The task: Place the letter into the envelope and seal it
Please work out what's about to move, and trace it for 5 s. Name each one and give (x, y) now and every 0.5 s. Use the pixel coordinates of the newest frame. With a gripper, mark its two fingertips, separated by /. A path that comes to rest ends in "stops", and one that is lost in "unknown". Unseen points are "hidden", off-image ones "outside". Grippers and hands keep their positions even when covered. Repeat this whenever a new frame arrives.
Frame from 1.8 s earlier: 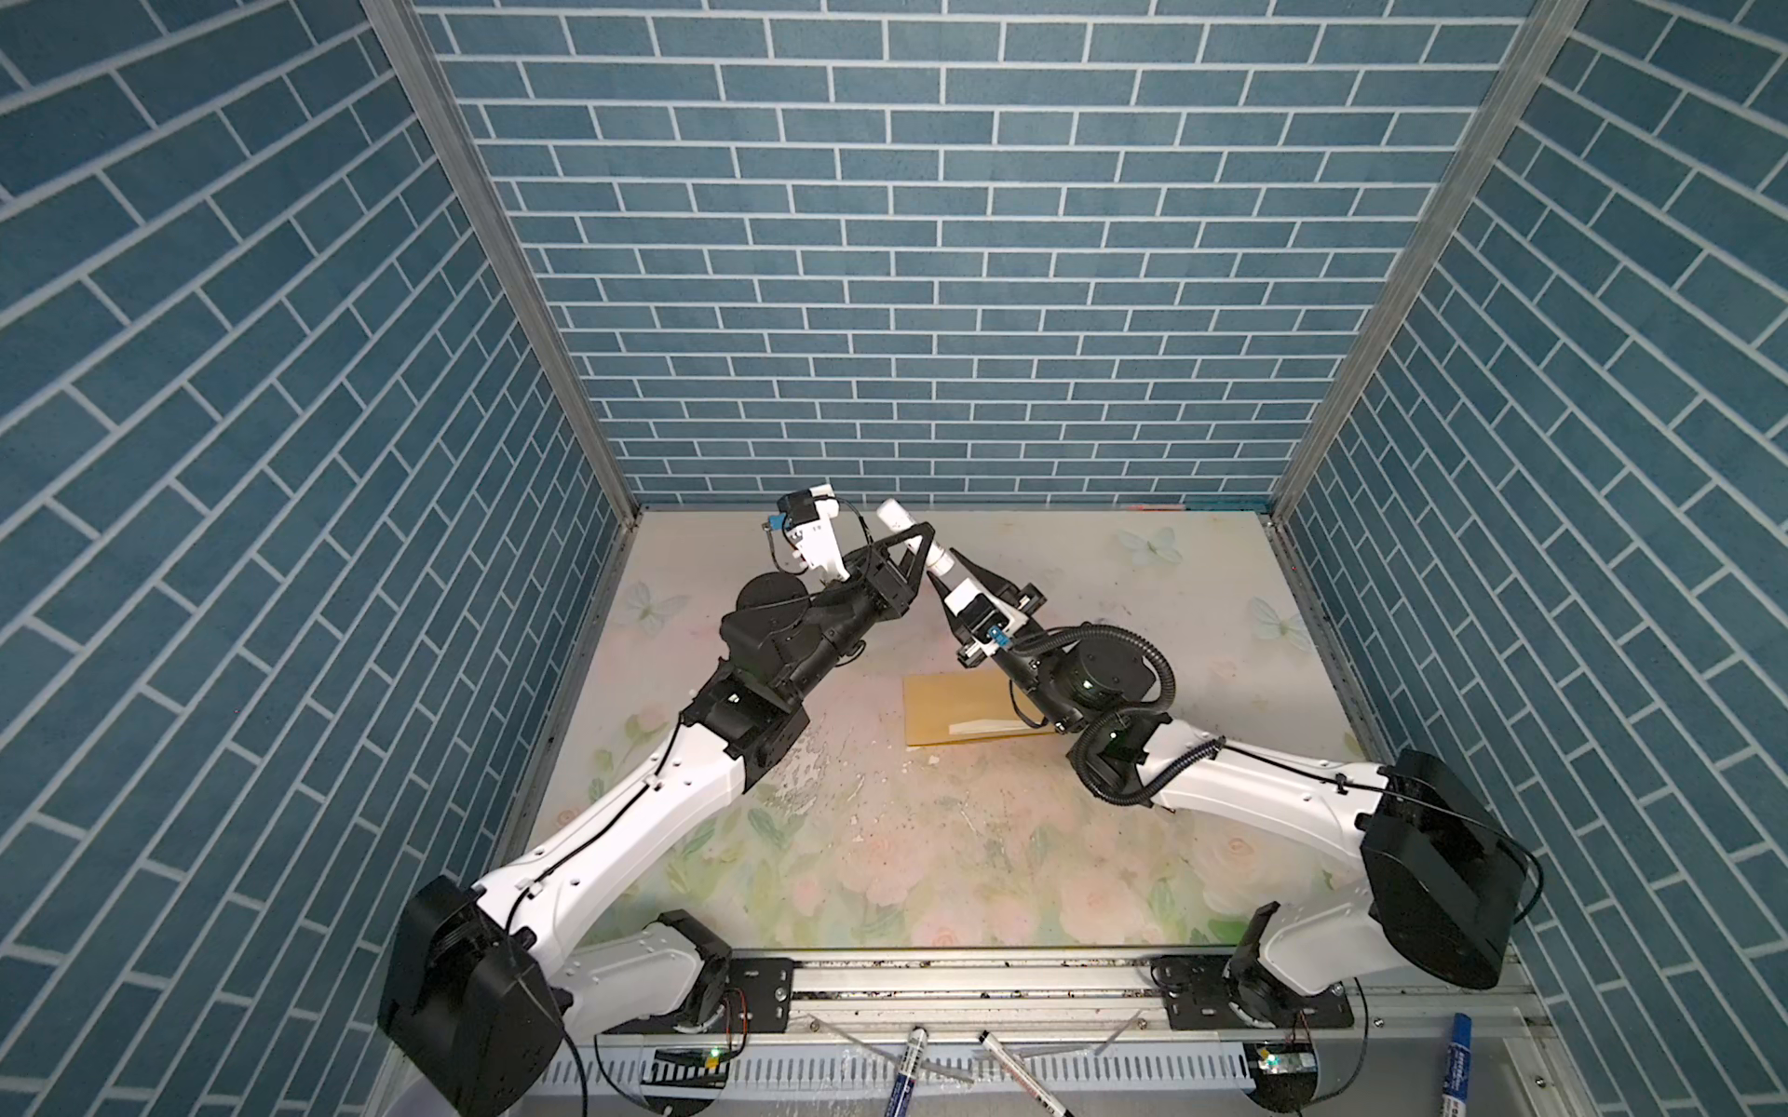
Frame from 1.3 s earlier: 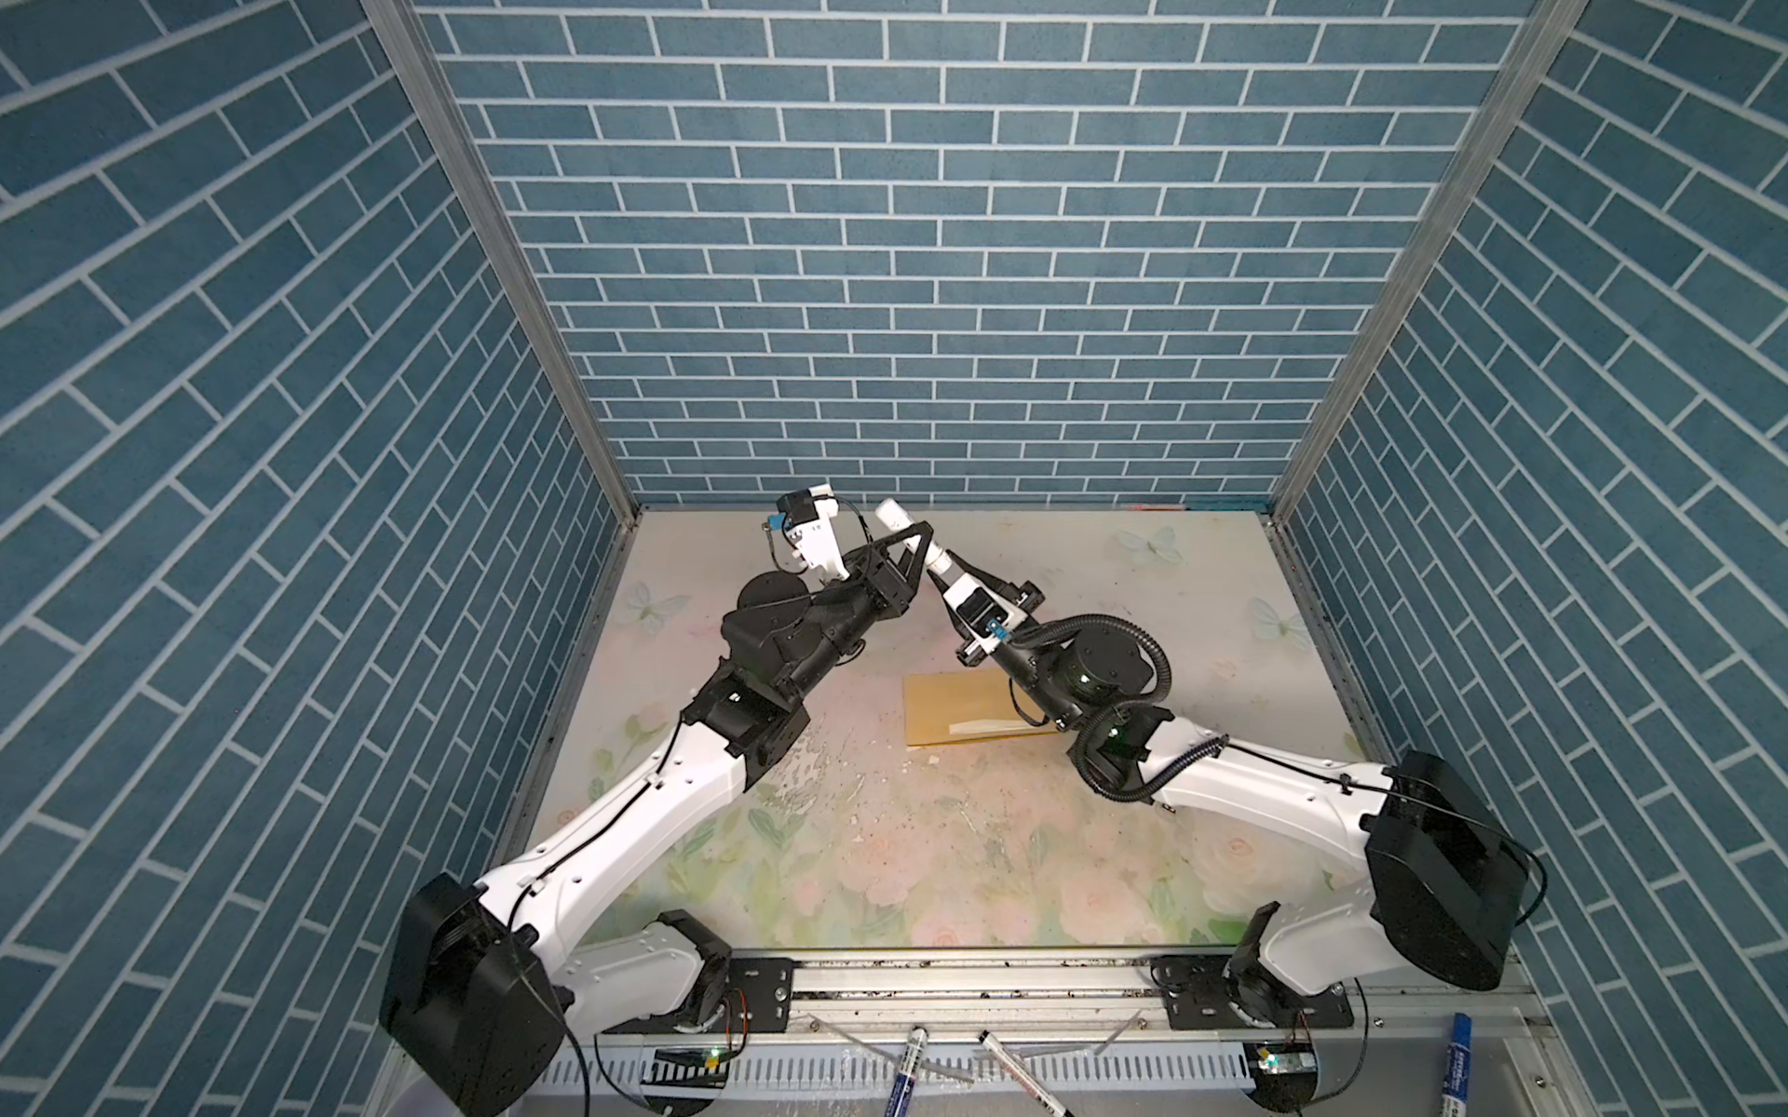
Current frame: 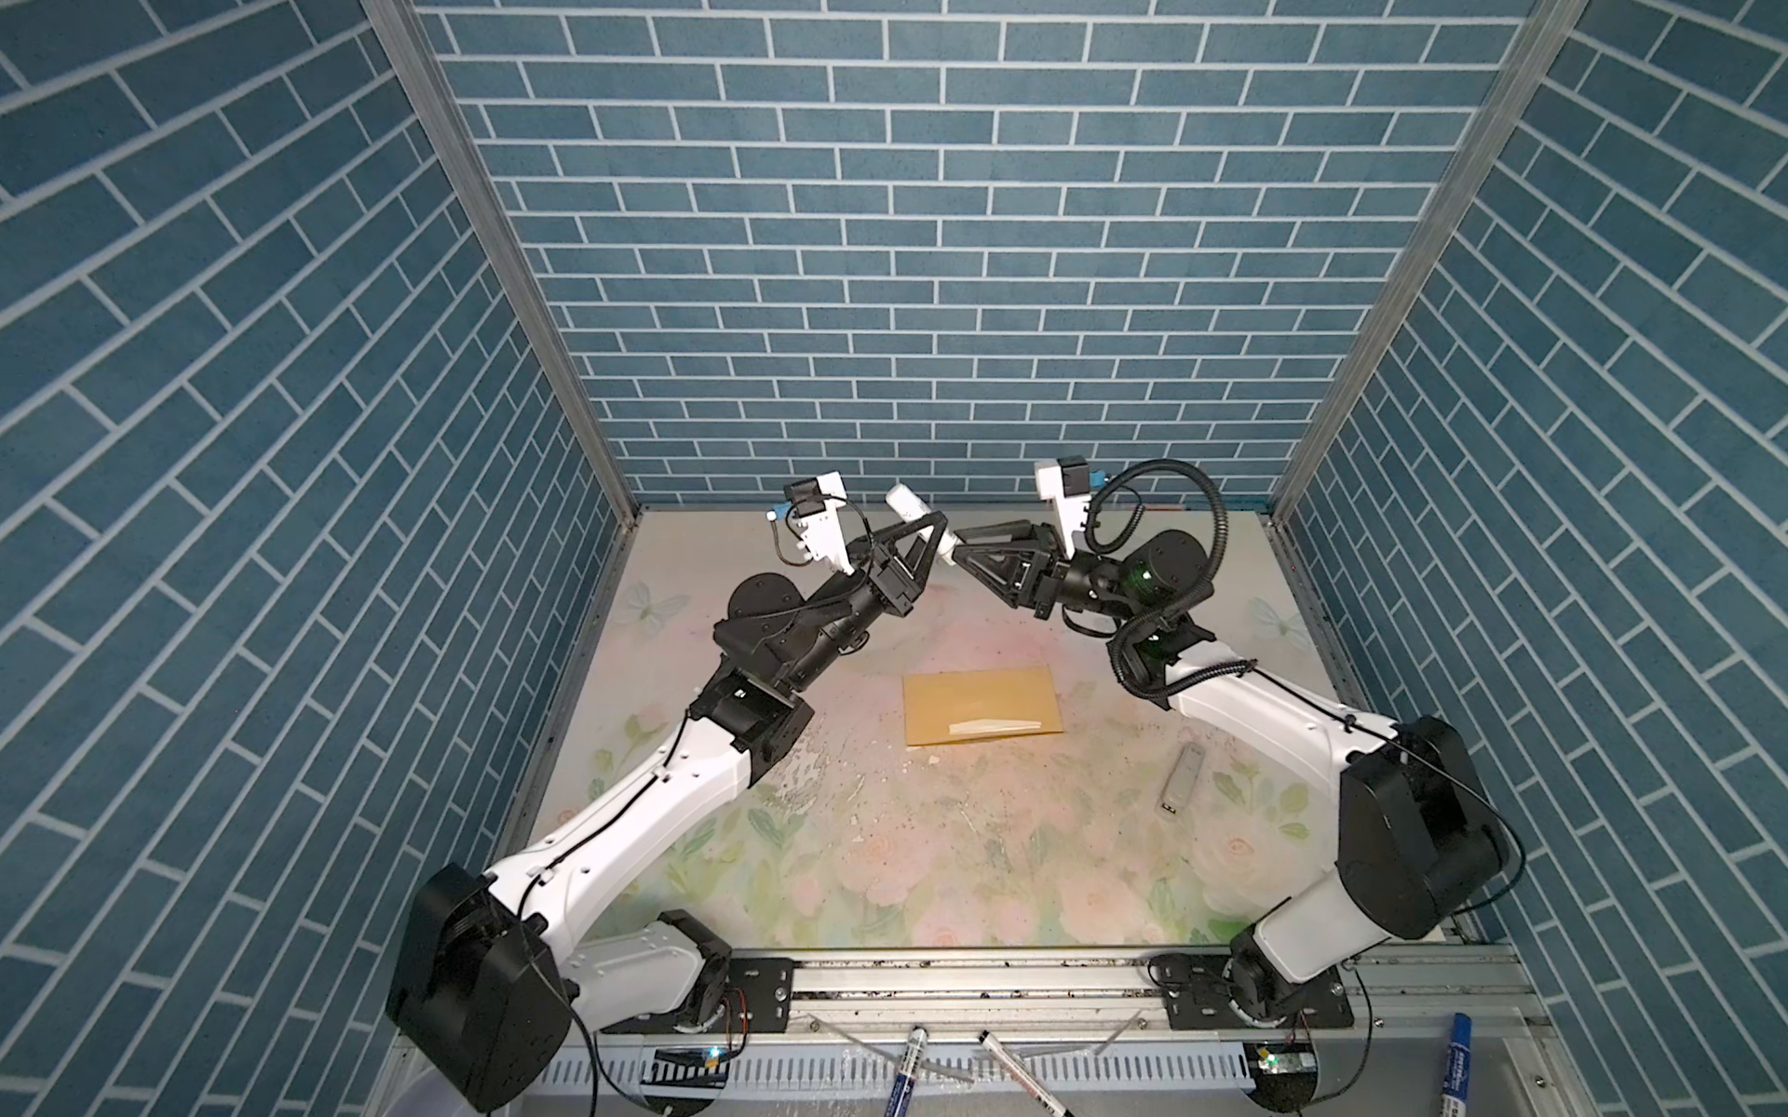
white glue stick: (925, 525) (925, 532) (925, 533) (923, 531) (916, 522) (916, 517) (933, 528) (939, 530) (939, 527) (944, 527) (972, 534)
robot's right gripper: (959, 549)/(958, 534) (946, 600)/(980, 548) (942, 577)/(967, 548) (945, 568)/(958, 553) (944, 555)/(956, 541) (945, 549)/(954, 537) (976, 556)/(1006, 522) (955, 565)/(981, 534) (953, 550)/(976, 525) (950, 542)/(965, 527) (962, 538)/(977, 524)

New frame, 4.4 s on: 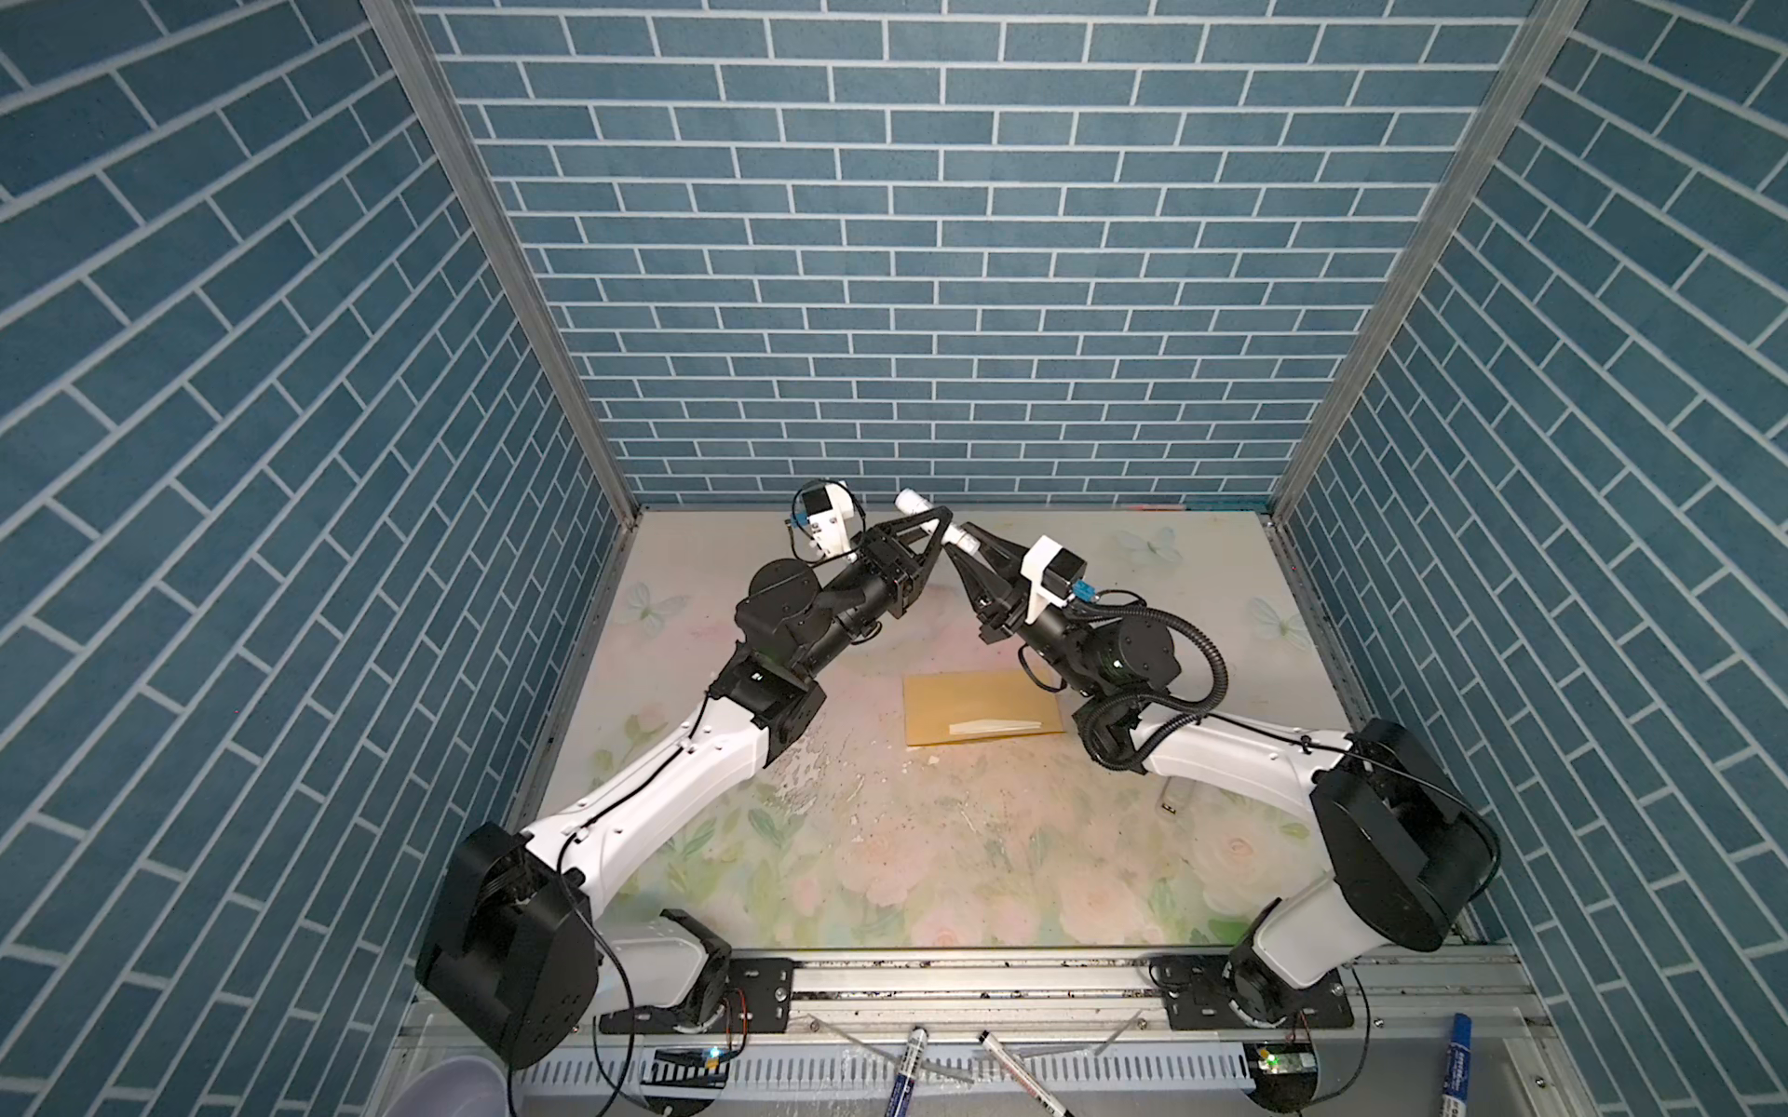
white glue stick: (939, 525) (967, 533) (986, 550) (974, 606) (967, 639) (967, 639) (967, 639) (959, 637) stops
robot's left gripper: (948, 523)/(949, 513) (939, 543)/(954, 520) (878, 535)/(945, 573) (928, 584)/(972, 655) (952, 612)/(978, 672) (964, 637)/(975, 666) (966, 649)/(974, 670) (961, 628)/(974, 647) stops
robot's right gripper: (951, 541)/(965, 526) (953, 541)/(968, 527) (987, 551)/(1001, 539) (980, 610)/(992, 598) (972, 641)/(981, 629) (967, 645)/(975, 633) (967, 636)/(991, 606) (1008, 627)/(1062, 589) (971, 633)/(1013, 598) (953, 631)/(982, 605) (952, 630)/(962, 621)

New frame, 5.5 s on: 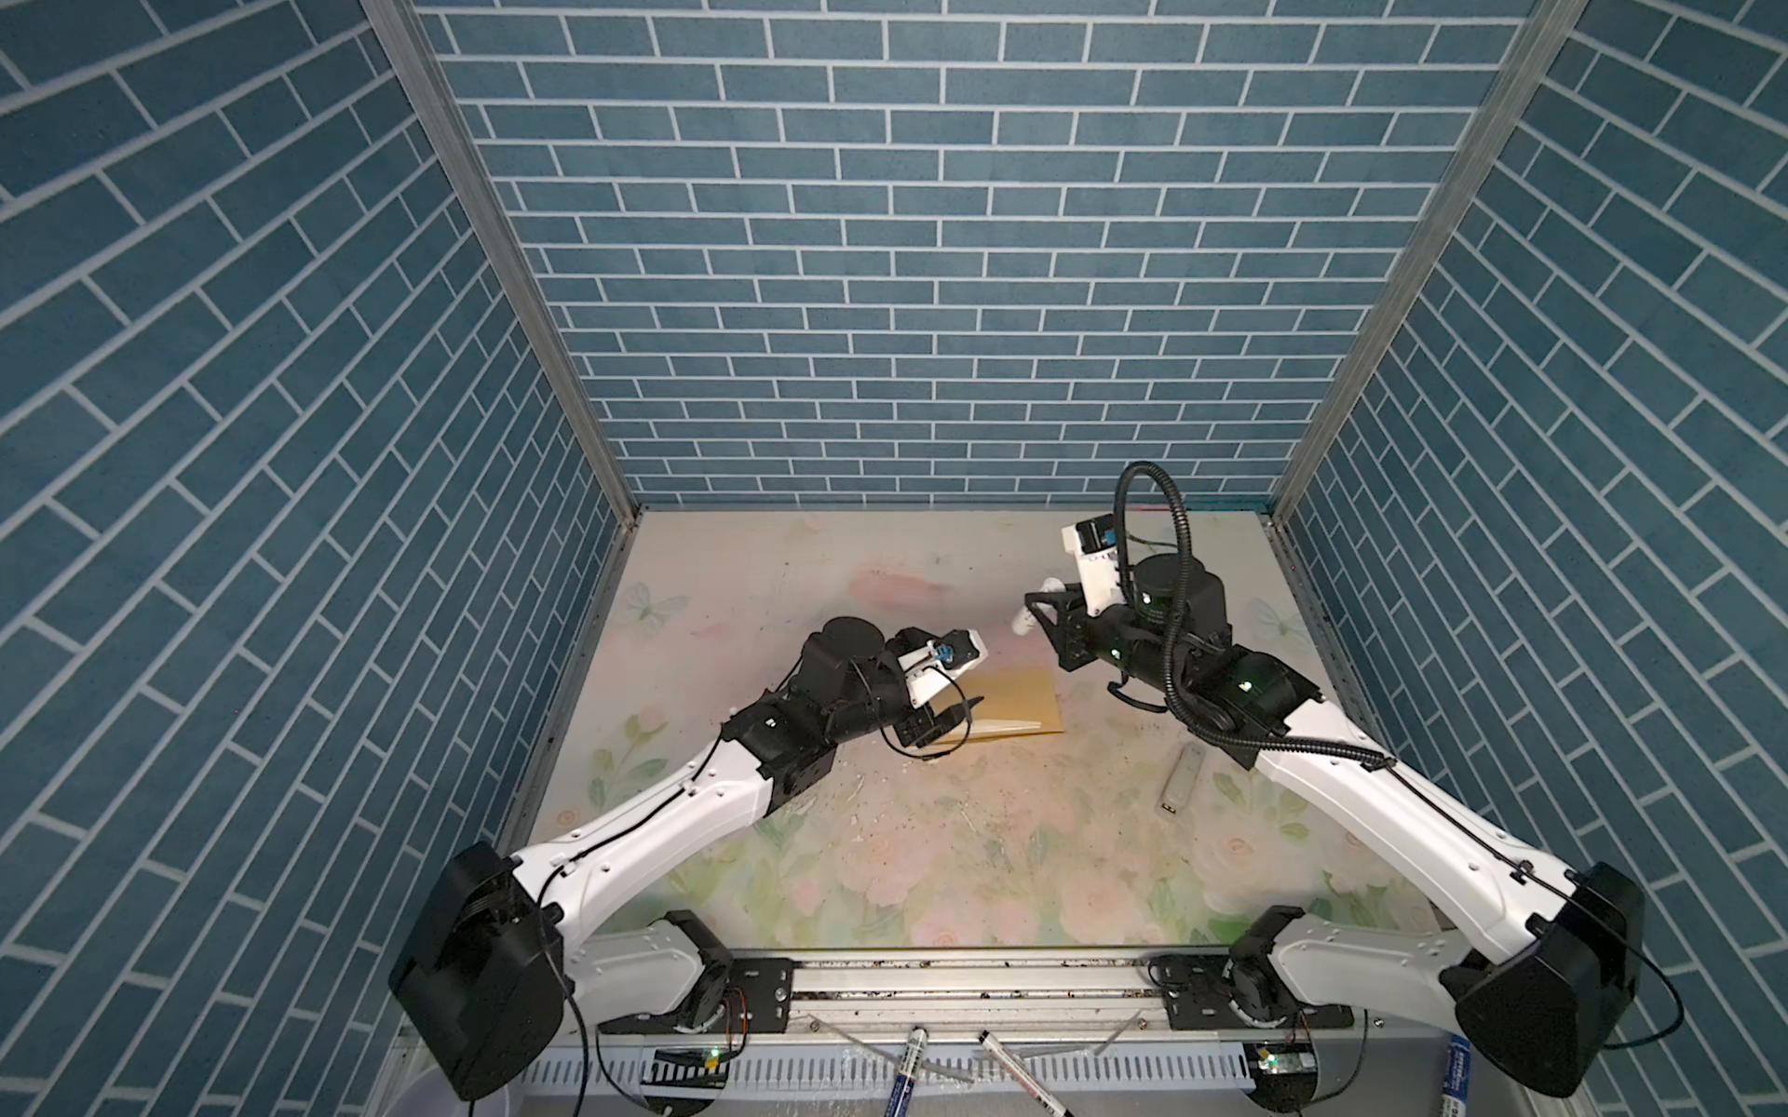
white glue stick: (1037, 606) (1065, 624) (1087, 636) (1086, 633) (1082, 630) (1065, 629) (1016, 641) (967, 654) (944, 671) (938, 686) (936, 690)
brown envelope: (983, 704) (983, 704) (981, 701) (973, 694) (963, 691) (951, 696) (946, 701) stops
robot's left gripper: (955, 646)/(981, 700) (986, 697)/(1000, 745) (994, 728)/(1000, 753) (980, 702)/(981, 704) (981, 717)/(984, 721) (971, 672)/(999, 693) (909, 679)/(914, 678) (903, 708)/(905, 707) stops
robot's right gripper: (1031, 598)/(1046, 592) (1078, 624)/(1095, 621) (1083, 622)/(1100, 619) (1083, 616)/(1100, 613) (1079, 618)/(1095, 616) (1061, 611)/(1076, 608) (981, 642)/(994, 635) (947, 654)/(960, 646) (928, 664)/(941, 656) (922, 678)/(934, 669) (919, 684)/(931, 674)

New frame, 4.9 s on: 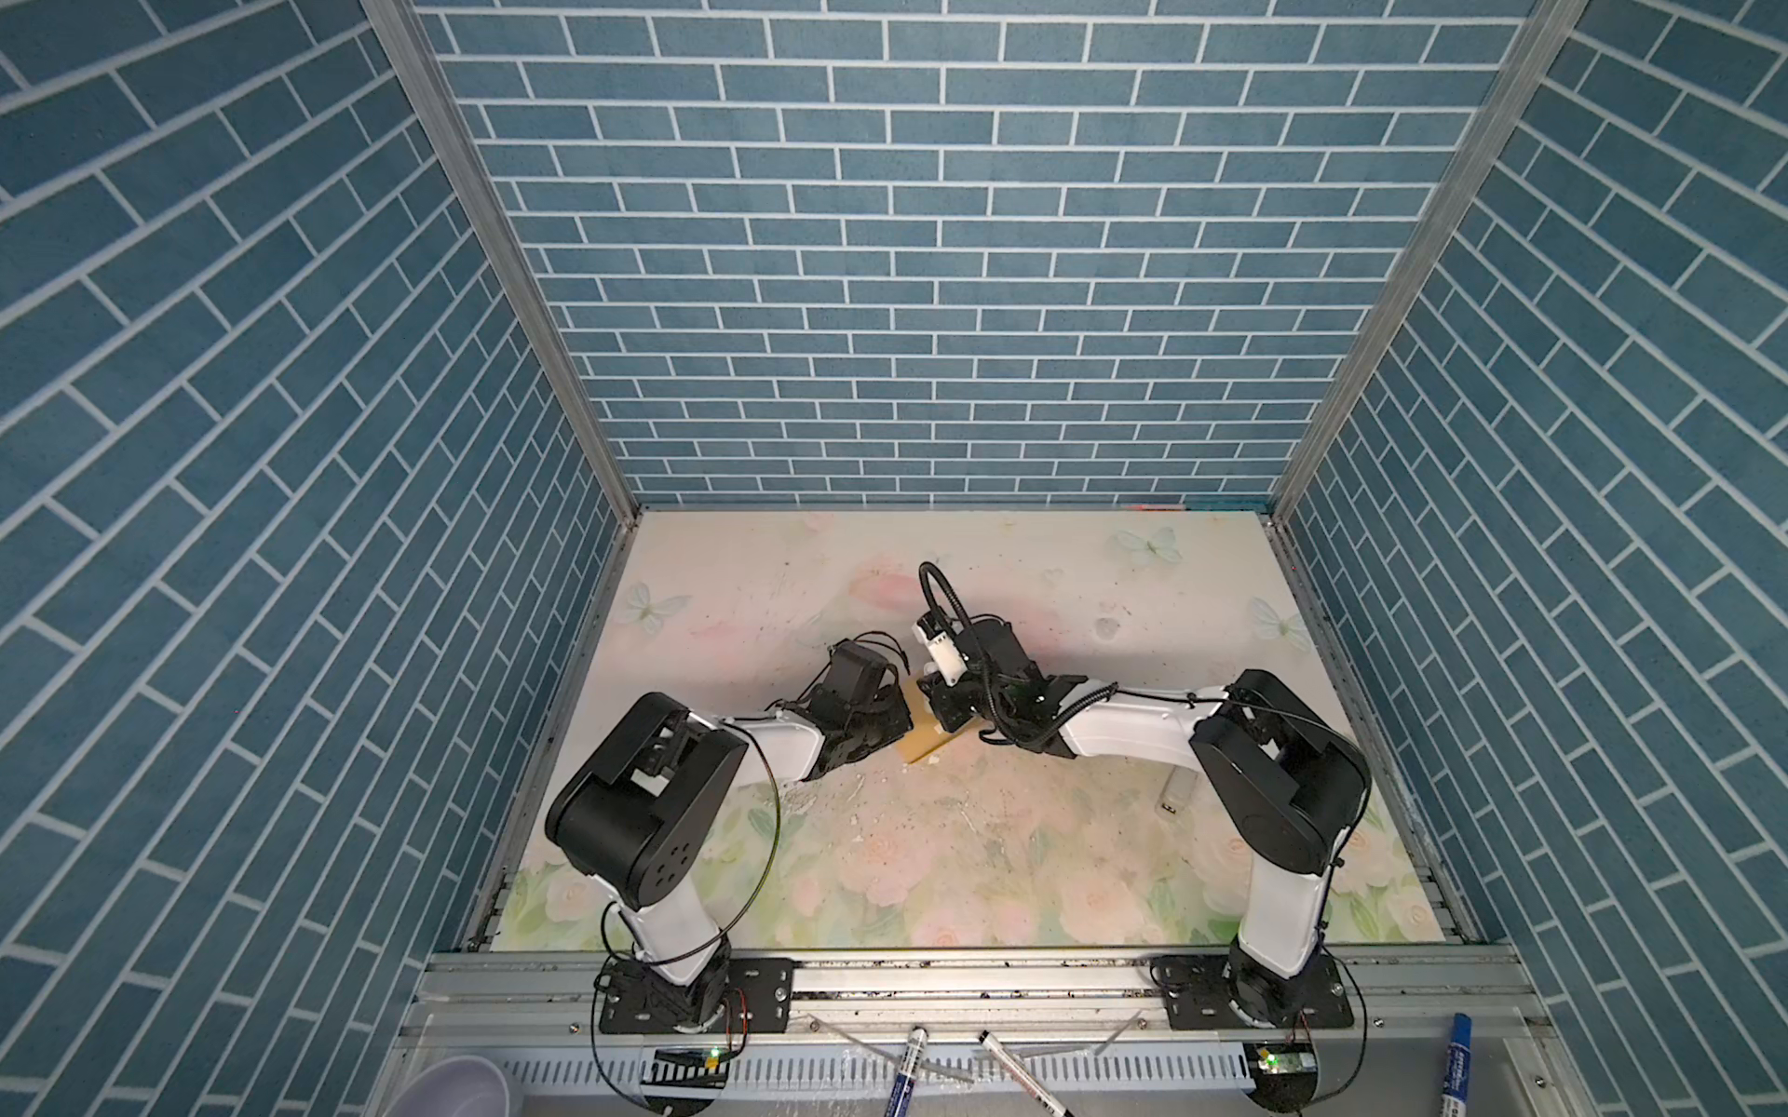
white glue stick: (936, 690) (936, 693) (936, 693) (942, 687) (961, 679) (981, 670) (1000, 659) (986, 626) (963, 651) (945, 670) (942, 677)
robot's right gripper: (919, 684)/(931, 675) (922, 682)/(935, 673) (924, 680)/(937, 671) (929, 676)/(941, 667) (943, 665)/(956, 657) (971, 656)/(984, 649) (988, 647)/(1001, 641) (973, 617)/(987, 611) (934, 655)/(947, 648) stops

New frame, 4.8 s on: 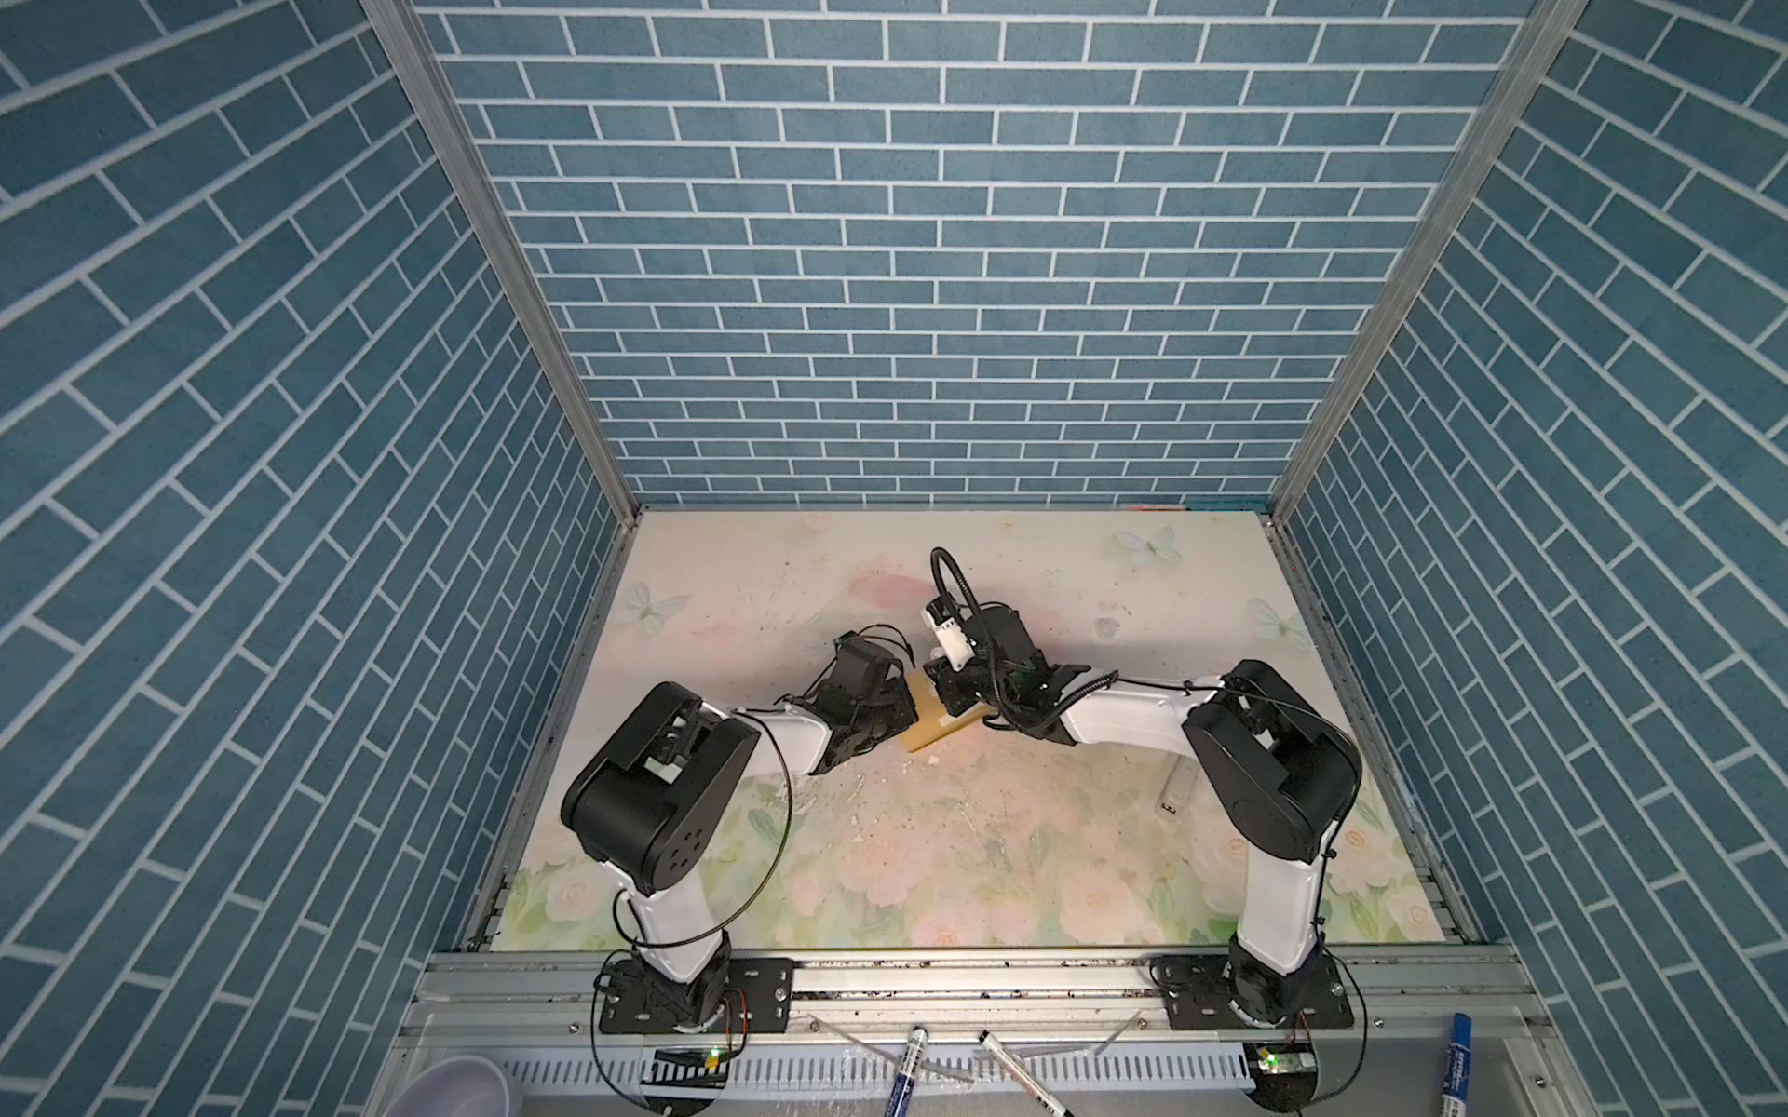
white glue stick: (942, 676) (942, 678) (954, 673) (969, 664) (979, 649) (990, 634) (972, 649) (947, 671) stops
robot's right gripper: (927, 668)/(939, 660) (931, 667)/(944, 658) (940, 662)/(953, 653) (966, 654)/(979, 647) (992, 645)/(1005, 638) (987, 621)/(1001, 615) (941, 653)/(954, 645) (929, 674)/(942, 666) (926, 676)/(938, 668) (931, 673)/(943, 665) (941, 665)/(954, 657)

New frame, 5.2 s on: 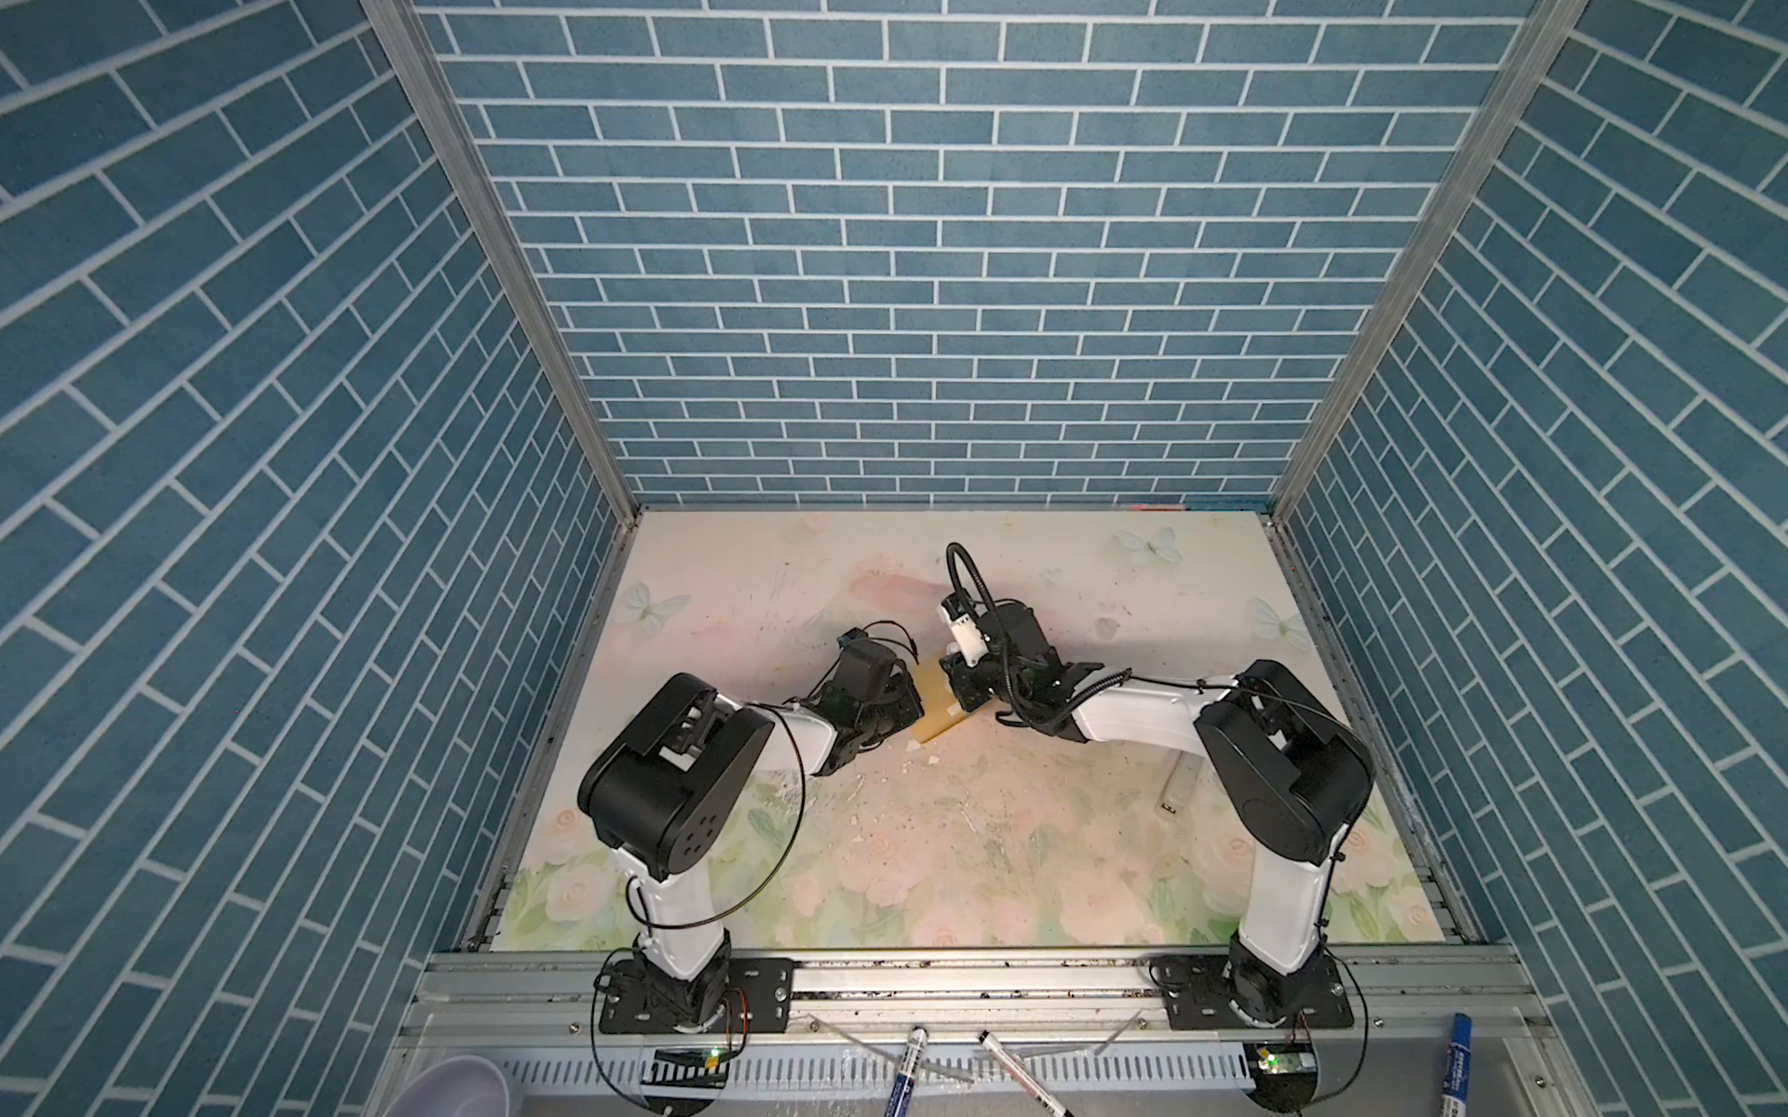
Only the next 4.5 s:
white glue stick: (956, 670) (978, 659) (1017, 642) (1029, 637) (1038, 588) (1037, 555) (1037, 535) (1024, 545) (1011, 555) (1006, 558)
robot's left gripper: (913, 702)/(915, 701) (913, 702)/(915, 701) (913, 702)/(915, 701) (913, 702)/(915, 701) (911, 704)/(913, 703) (905, 636)/(931, 625) (913, 592)/(939, 542) (955, 584)/(951, 522) (967, 577)/(957, 526) (968, 553)/(963, 538)
robot's right gripper: (947, 661)/(959, 653) (969, 648)/(982, 641) (1007, 631)/(1021, 626) (1017, 630)/(1031, 626) (1036, 575)/(1049, 574) (1036, 548)/(1047, 547) (1033, 523)/(1044, 518) (990, 541)/(1002, 533) (971, 547)/(982, 539) (965, 549)/(976, 540)

